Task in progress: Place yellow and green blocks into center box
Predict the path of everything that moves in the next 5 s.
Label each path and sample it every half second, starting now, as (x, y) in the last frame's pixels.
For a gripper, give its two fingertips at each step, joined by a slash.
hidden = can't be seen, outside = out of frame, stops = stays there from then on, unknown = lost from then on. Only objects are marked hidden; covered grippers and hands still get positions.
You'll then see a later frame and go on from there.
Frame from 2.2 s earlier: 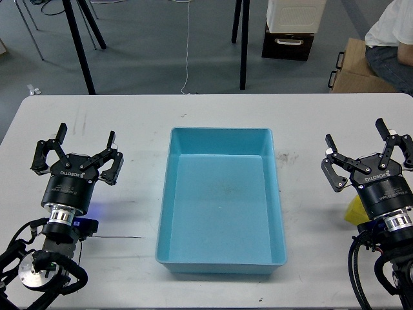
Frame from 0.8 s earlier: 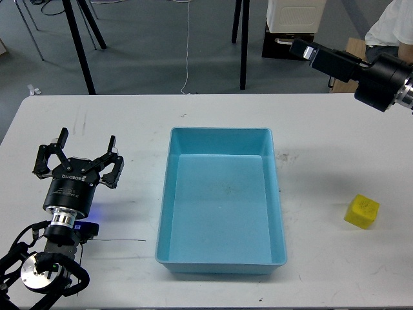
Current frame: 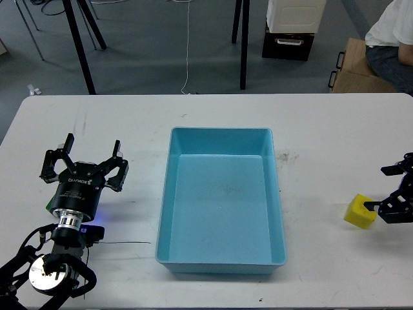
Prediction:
yellow block: (361, 211) (361, 211) (360, 212) (351, 175) (318, 103) (263, 152) (216, 195) (215, 203) stops
robot's left gripper: (77, 136)/(119, 143) (78, 139)/(120, 145) (80, 141)/(121, 147) (81, 143)/(122, 149) (81, 143)/(122, 149) (81, 143)/(122, 149) (81, 142)/(122, 149) (81, 140)/(123, 150) (28, 77)/(69, 106) (45, 65)/(41, 84) (73, 176)/(47, 153)
robot's right gripper: (366, 203)/(383, 171) (360, 218)/(376, 189) (348, 225)/(361, 200) (351, 205)/(352, 204) (312, 98)/(312, 98) (225, 159)/(225, 159) (214, 208)/(212, 183) (220, 196)/(223, 161) (126, 46)/(153, 26) outside (354, 19)/(332, 45)

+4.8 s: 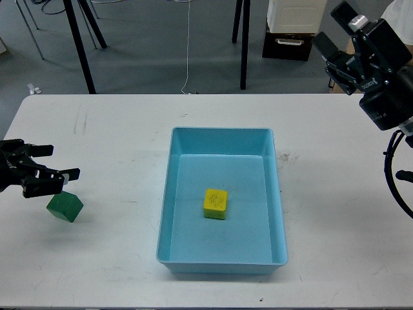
green block: (64, 206) (64, 206) (64, 205) (64, 205) (65, 204) (66, 186) (131, 163) (203, 140) (226, 176) (218, 186) (218, 188)
robot's left gripper: (75, 144)/(49, 128) (72, 197)/(48, 175) (68, 202)/(43, 182) (69, 208)/(46, 190) (72, 206)/(58, 196) (72, 185)/(67, 181) (106, 112)/(101, 106) (216, 110)/(212, 102) (235, 175)/(233, 166) (224, 190)/(223, 180) (225, 201)/(220, 169)
robot's right gripper: (318, 1)/(300, 28) (399, 46)/(375, 70) (409, 53)/(385, 78) (410, 53)/(386, 78) (411, 56)/(388, 80) outside/(404, 74) outside outside stops

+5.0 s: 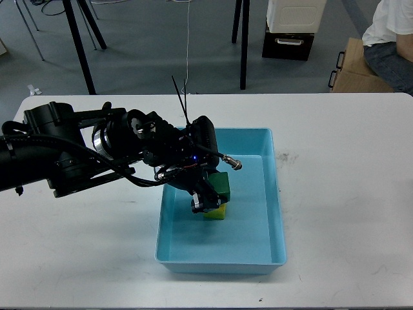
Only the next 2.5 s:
robot's left gripper: (225, 201)/(220, 169) (225, 193)/(222, 176) (224, 201)/(219, 170) (236, 195)/(226, 158) (229, 62)/(205, 52) (74, 46)/(99, 76)
robot's right gripper: outside outside outside outside outside/(393, 75) outside/(386, 58)

